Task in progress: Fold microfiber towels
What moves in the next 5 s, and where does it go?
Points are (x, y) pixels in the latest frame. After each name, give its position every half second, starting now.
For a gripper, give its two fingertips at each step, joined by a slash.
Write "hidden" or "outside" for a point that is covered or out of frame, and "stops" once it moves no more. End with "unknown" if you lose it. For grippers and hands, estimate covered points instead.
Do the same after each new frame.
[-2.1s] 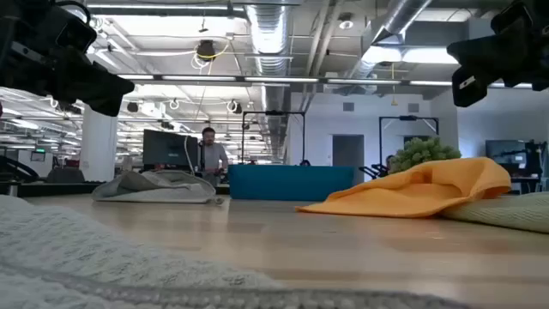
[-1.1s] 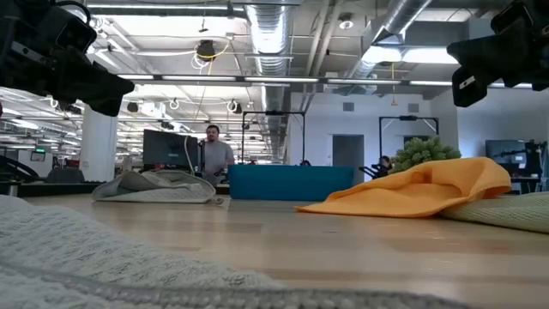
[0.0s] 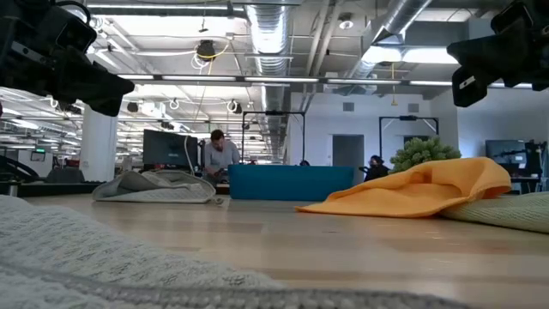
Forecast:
orange microfiber towel: (419, 189) (419, 189) (419, 189) (419, 189) (419, 189) (419, 189) (419, 189) (418, 189) (410, 188) (371, 179) (315, 177)
robot's left gripper: (132, 89)/(132, 89) (118, 9)/(118, 9) (126, 16)/(126, 16) (156, 40)/(156, 40) (197, 45)/(197, 45) (216, 41)/(216, 41) (215, 43)/(215, 43) stops
robot's right gripper: (451, 49)/(447, 52) (451, 49)/(447, 52) (450, 49)/(446, 52) (439, 39)/(439, 39) (429, 68)/(428, 69) (397, 97)/(400, 102) (413, 141)/(402, 144) (416, 179)/(402, 178) (406, 192)/(400, 189) (360, 146)/(360, 146) (293, 153)/(293, 152)

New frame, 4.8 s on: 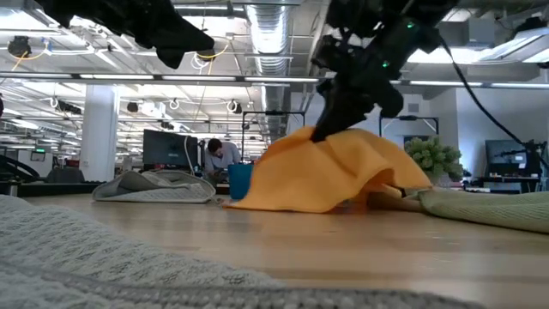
orange microfiber towel: (326, 172) (303, 184) (298, 188) (298, 191) (298, 191) (298, 191) (297, 191) (296, 191) stops
robot's left gripper: (215, 43)/(215, 43) (208, 54)/(208, 54) (208, 54)/(208, 54) (207, 56)/(207, 56) (207, 57)/(207, 57) (207, 57)/(207, 57) (203, 64)/(203, 64) (204, 63)/(204, 63) (190, 88)/(190, 87) (176, 169)/(170, 168) (172, 204)/(163, 207)
robot's right gripper: (311, 141)/(311, 141) (286, 161)/(285, 161) (286, 155)/(282, 152) (369, 159)/(352, 156) (408, 184)/(394, 179) (410, 196)/(400, 192) (410, 197)/(400, 198) (403, 197)/(402, 197) (381, 172)/(381, 172) (374, 161)/(374, 161) (372, 161)/(371, 161)

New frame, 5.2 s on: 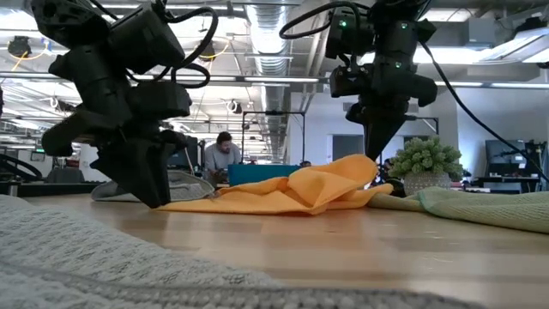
orange microfiber towel: (293, 189) (297, 189) (298, 189) (292, 166) (292, 136) (290, 119) (288, 102) (279, 113) (279, 119) (281, 117) (282, 131)
robot's left gripper: (168, 205)/(159, 207) (170, 223)/(161, 225) (175, 220)/(175, 220) (196, 165)/(196, 165) (223, 71)/(223, 71) (229, 18)/(229, 18) (209, 16)/(209, 16) (187, 36)/(187, 36) (191, 35)/(191, 35) (195, 30)/(195, 30) (161, 53)/(161, 53)
robot's right gripper: (370, 161)/(369, 161) (369, 161)/(369, 161) (370, 161)/(369, 161) (371, 132)/(370, 133) (366, 90)/(366, 90) (357, 45)/(357, 44) (366, 44)/(367, 44) (369, 45)/(369, 45) (367, 43)/(367, 43) (365, 40)/(365, 40) (403, 67)/(403, 67)

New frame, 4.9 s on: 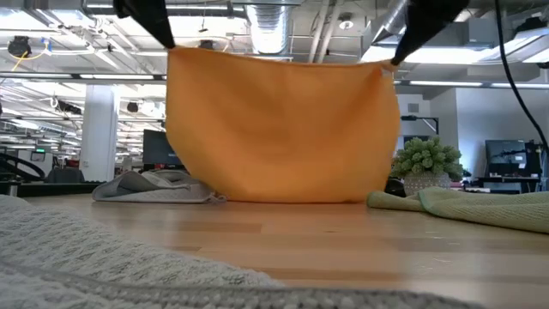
orange microfiber towel: (281, 129) (282, 142) (278, 173) (272, 180) (269, 180) (270, 184) (275, 192) stops
robot's left gripper: (171, 49)/(171, 49) (119, 83)/(119, 83) (93, 123)/(93, 123) (141, 129)/(141, 129) (159, 135)/(159, 135) (163, 138)/(163, 138) (161, 141)/(168, 141) (168, 137)/(169, 137) (163, 165)/(156, 167) (158, 178)/(152, 184) (161, 200)/(154, 209)
robot's right gripper: (395, 64)/(395, 64) (443, 92)/(443, 92) (480, 158)/(479, 158) (426, 158)/(426, 158) (398, 163)/(398, 163) (396, 172)/(396, 171) (391, 174)/(391, 169) (376, 154)/(376, 149) (370, 130)/(366, 127) stops

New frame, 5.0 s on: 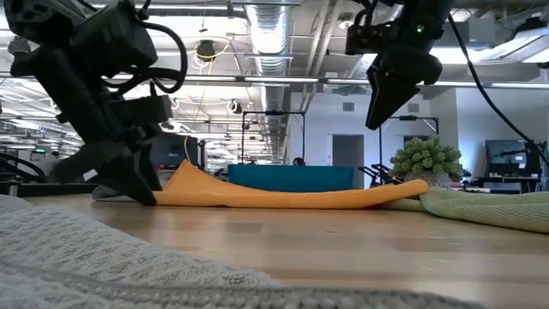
orange microfiber towel: (273, 193) (280, 188) (292, 185) (322, 184) (349, 185) (350, 188) (351, 189) stops
robot's left gripper: (161, 200)/(154, 209) (159, 188)/(158, 189) (247, 141)/(247, 141) (331, 145)/(331, 145) (368, 155)/(368, 155) (370, 161)/(370, 162) (372, 156)/(373, 164) (374, 134)/(375, 144) (302, 124)/(299, 125) (294, 163)/(290, 167) (304, 183)/(303, 191)
robot's right gripper: (371, 129)/(368, 126) (380, 122)/(376, 120) (383, 88)/(380, 90) (388, 87)/(385, 89) (401, 94)/(397, 95) (401, 94)/(397, 95) (401, 94)/(397, 95) (403, 95)/(399, 96) (409, 108)/(399, 107) (392, 161)/(375, 153) (377, 175)/(363, 167)

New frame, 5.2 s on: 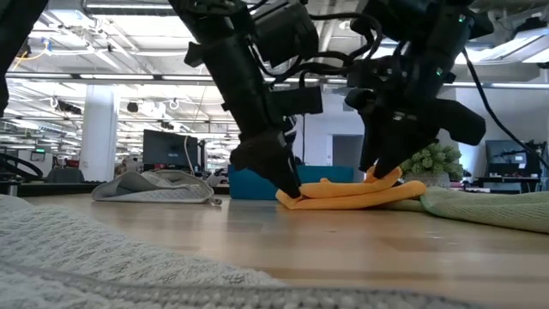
robot's left gripper: (300, 188)/(298, 197) (300, 200)/(299, 210) (299, 202)/(298, 212) (298, 201)/(298, 211) (298, 201)/(297, 211) (298, 201)/(297, 211) (298, 201)/(297, 211) (301, 201)/(301, 211) (336, 177)/(340, 186) (340, 199)/(346, 211) (326, 208)/(326, 209)
robot's right gripper: (377, 177)/(363, 169) (380, 193)/(366, 184) (394, 197)/(377, 187) (374, 188)/(357, 178) (378, 193)/(361, 188) (397, 198)/(384, 190) (398, 186)/(391, 177) (391, 167)/(386, 159) (390, 168)/(385, 160) (391, 169)/(386, 160) (396, 171)/(388, 164)

